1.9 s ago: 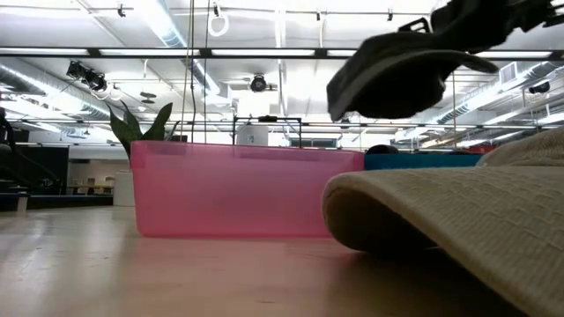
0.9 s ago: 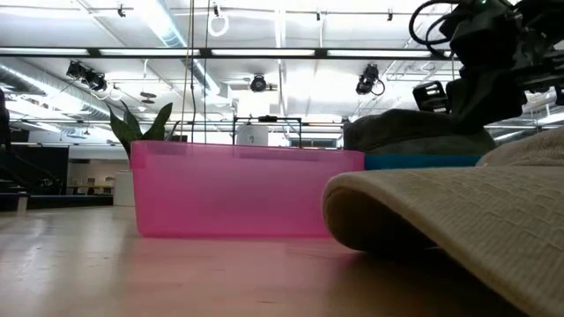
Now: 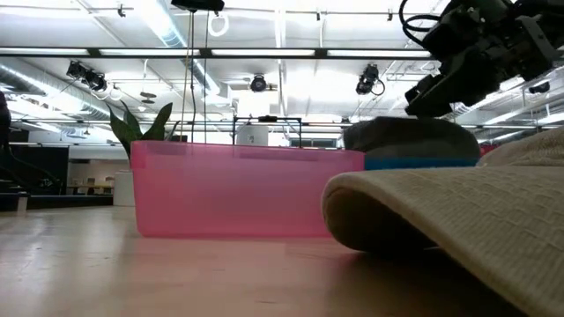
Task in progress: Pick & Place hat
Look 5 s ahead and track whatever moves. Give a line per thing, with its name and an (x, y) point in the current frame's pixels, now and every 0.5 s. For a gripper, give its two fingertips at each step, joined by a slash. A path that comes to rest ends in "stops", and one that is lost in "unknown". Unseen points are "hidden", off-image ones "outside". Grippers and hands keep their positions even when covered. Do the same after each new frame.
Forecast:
dark olive cap: (412, 146) (412, 146) (412, 146) (410, 152) (410, 153) (411, 152) (416, 160) stops
robot's left gripper: (222, 7)/outside (221, 8)/outside (223, 9)/(211, 2) (222, 10)/(211, 3) (222, 10)/(211, 3) (224, 7)/outside (224, 6)/outside (218, 1)/outside outside (188, 6)/outside (167, 14)/(163, 3)
robot's right gripper: (423, 102)/(407, 112) (427, 43)/(412, 65) (445, 86)/(436, 97) (449, 178)/(444, 177) (441, 155)/(436, 158) (367, 134)/(367, 137) (370, 190)/(370, 190) (368, 115)/(367, 122) (369, 99)/(368, 108) stops

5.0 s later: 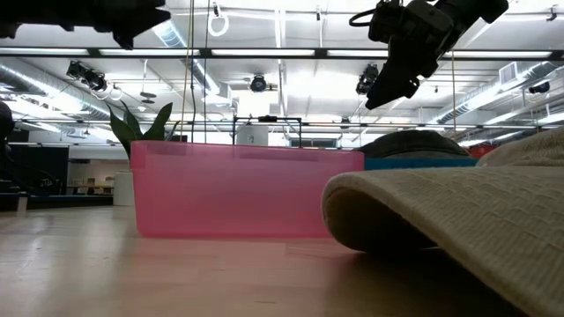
robot's left gripper: (167, 14)/(163, 3) (139, 4)/outside (146, 17)/(139, 4) (152, 42)/(144, 32) (154, 60)/(144, 50) (152, 81)/(140, 73) stops
robot's right gripper: (369, 98)/(367, 107) (369, 99)/(367, 107) (368, 100)/(366, 108) (367, 101)/(366, 108) (366, 101)/(366, 109) (365, 100)/(367, 109) (365, 99)/(367, 109) outside/(363, 26) outside outside outside

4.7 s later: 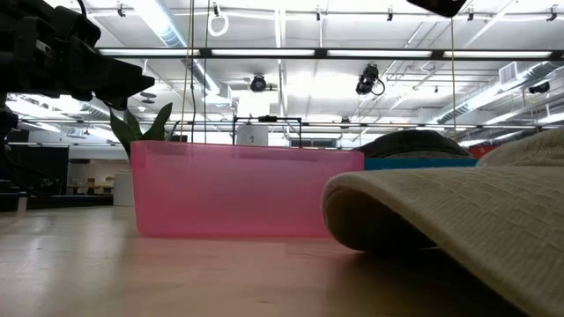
tan baseball cap: (502, 216) (502, 216) (502, 216) (502, 216) (502, 216) (502, 216) (501, 220) (460, 233) (451, 235) (448, 237) (431, 234)
robot's right gripper: outside outside outside outside outside outside (552, 131)/outside (562, 202)/outside (536, 208)/outside (532, 209)/outside (550, 213)/(555, 224)

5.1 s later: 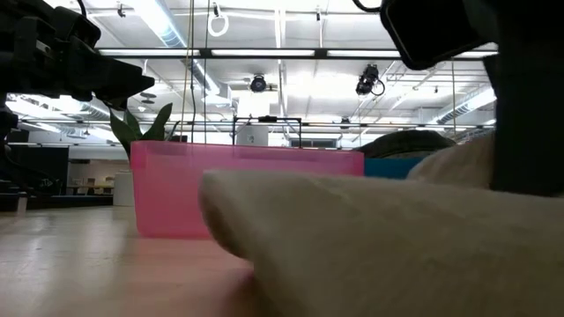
tan baseball cap: (427, 233) (341, 174) (304, 92) (260, 62) (271, 91) (262, 86) (249, 114) (252, 134) (263, 204) (265, 208) (267, 211)
robot's right gripper: (533, 204)/(536, 209) (350, 101)/(351, 103) outside (257, 34)/(257, 34) (287, 81)/(287, 81) (280, 72)/(280, 72) (278, 112)/(278, 112) (282, 117)/(281, 118) (282, 119)/(272, 122) (271, 118)/(262, 118) (240, 102)/(246, 96)

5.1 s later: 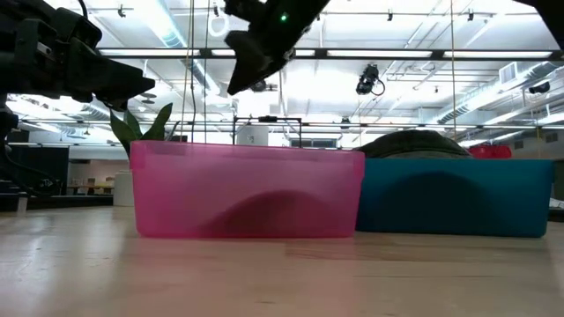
tan baseball cap: hidden hidden hidden hidden hidden hidden hidden (238, 102) (237, 70) (251, 48) (266, 55)
robot's right gripper: (232, 94)/(241, 90) (274, 150)/(279, 149) (286, 178)/(289, 174) (275, 174)/(279, 172) (273, 187)/(277, 185) (271, 184)/(275, 183) (274, 178)/(274, 178) (262, 103)/(262, 103) (253, 31)/(253, 30) outside outside

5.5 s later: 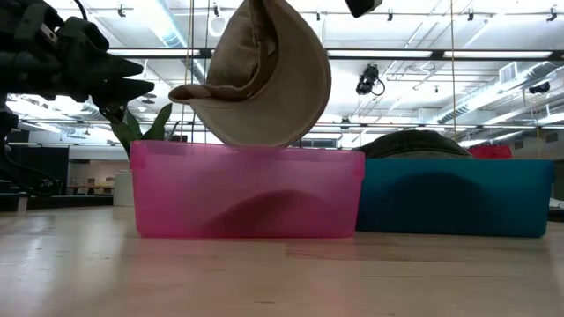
tan baseball cap: (262, 75) (249, 47) (237, 18) (257, 32) (258, 51) (260, 72) (310, 108) (293, 95) (275, 82) (261, 70) (251, 60)
robot's left gripper: (154, 85)/(144, 70) (158, 89)/(153, 77) (156, 88)/(159, 77) (157, 88)/(159, 74) (157, 88)/(159, 74) (157, 88)/(159, 74) (158, 64)/(156, 48) (178, 26)/(170, 12) (219, 44)/(220, 44) (240, 68)/(245, 75) (234, 65)/(240, 72)
robot's right gripper: outside outside outside (296, 16)/(296, 16) outside (292, 59)/(293, 59) (316, 56)/(316, 56) (292, 51)/(293, 52) (288, 45)/(288, 46) (283, 37)/(284, 38) (278, 26)/(278, 27)

